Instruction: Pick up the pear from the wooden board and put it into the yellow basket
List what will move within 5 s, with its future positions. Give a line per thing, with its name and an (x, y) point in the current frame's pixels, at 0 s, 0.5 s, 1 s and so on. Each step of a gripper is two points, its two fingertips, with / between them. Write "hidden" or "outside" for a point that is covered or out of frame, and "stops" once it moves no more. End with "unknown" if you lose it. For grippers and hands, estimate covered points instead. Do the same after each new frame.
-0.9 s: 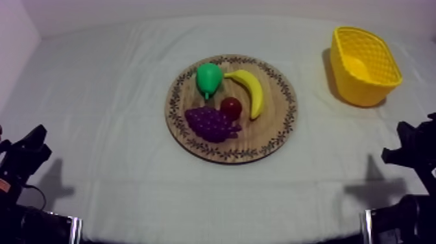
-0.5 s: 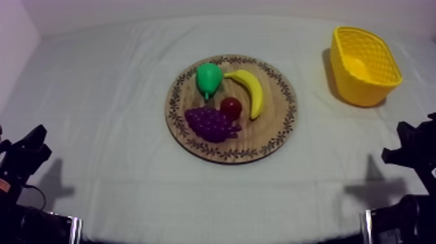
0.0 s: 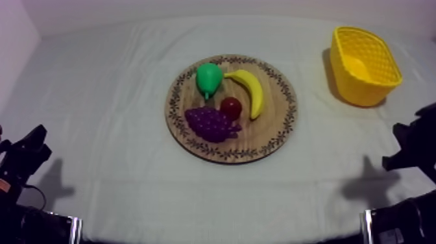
green toy pear: (209, 79) (209, 79) (209, 79) (209, 79) (209, 79) (209, 79) (209, 79) (210, 79) (213, 79) (230, 31) (294, 25)
robot's right gripper: (401, 126)/(401, 126) (400, 77)/(401, 77) (357, 4)/(357, 4) outside (214, 21)/(240, 15) (195, 45)/(240, 31) (187, 75)/(227, 61) (192, 82)/(223, 70) (198, 78)/(222, 67) (214, 32)/(243, 22) outside

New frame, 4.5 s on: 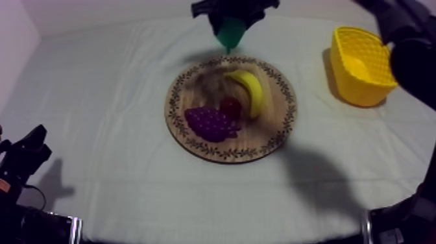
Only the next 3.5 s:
green toy pear: (230, 31) (294, 25) (359, 19) (375, 37) (360, 71) (360, 68) (360, 66) (360, 63)
robot's right gripper: (214, 32)/(243, 22) outside (356, 4)/(382, 5) (370, 26)/(393, 28) (351, 54)/(381, 55) (360, 38)/(394, 40) (386, 32)/(414, 37) (404, 84)/(411, 86)

